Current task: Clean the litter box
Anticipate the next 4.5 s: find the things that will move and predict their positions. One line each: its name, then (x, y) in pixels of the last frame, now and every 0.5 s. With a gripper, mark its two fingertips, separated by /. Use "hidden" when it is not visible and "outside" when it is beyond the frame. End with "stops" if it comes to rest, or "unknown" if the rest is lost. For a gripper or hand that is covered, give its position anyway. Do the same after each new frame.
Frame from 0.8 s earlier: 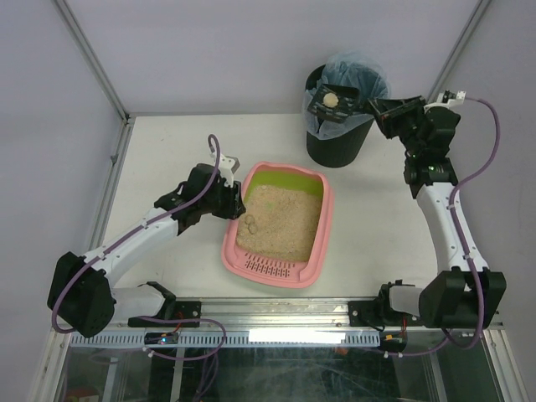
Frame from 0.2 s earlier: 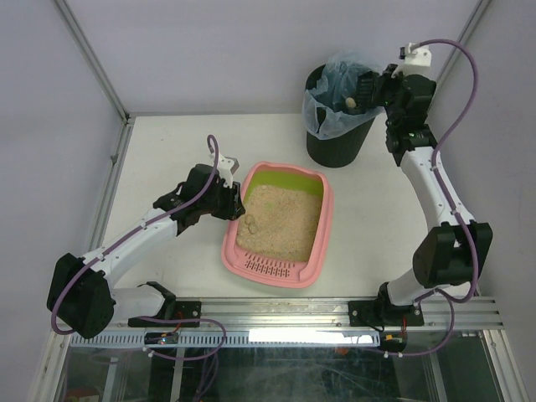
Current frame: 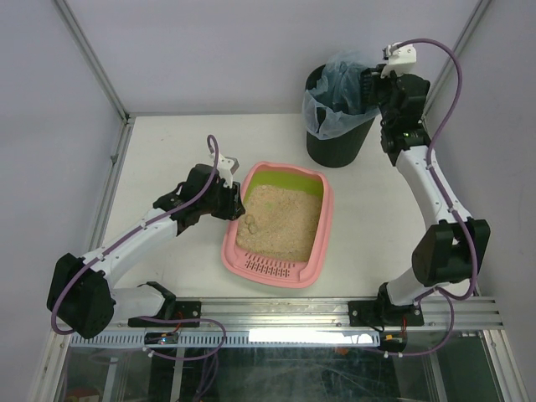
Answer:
black slotted litter scoop: (371, 85) (325, 142) (288, 195) (288, 222) (284, 216) (279, 219) (274, 220) stops
robot's left gripper: (236, 209)/(244, 211) (236, 209)/(244, 211) (229, 205)/(239, 208) (228, 204)/(238, 207) (229, 205)/(239, 207) (229, 206)/(239, 208) (229, 206)/(239, 209) (225, 203)/(238, 205) (191, 195)/(219, 194) (179, 204)/(207, 201)
robot's right gripper: (377, 74)/(380, 74) (379, 67)/(382, 67) (294, 195)/(296, 195) (296, 209)/(298, 210) (295, 206)/(297, 207) (281, 213)/(293, 215) (266, 245)/(279, 241) (283, 222)/(313, 216) (326, 201)/(354, 201) (338, 205)/(365, 206)

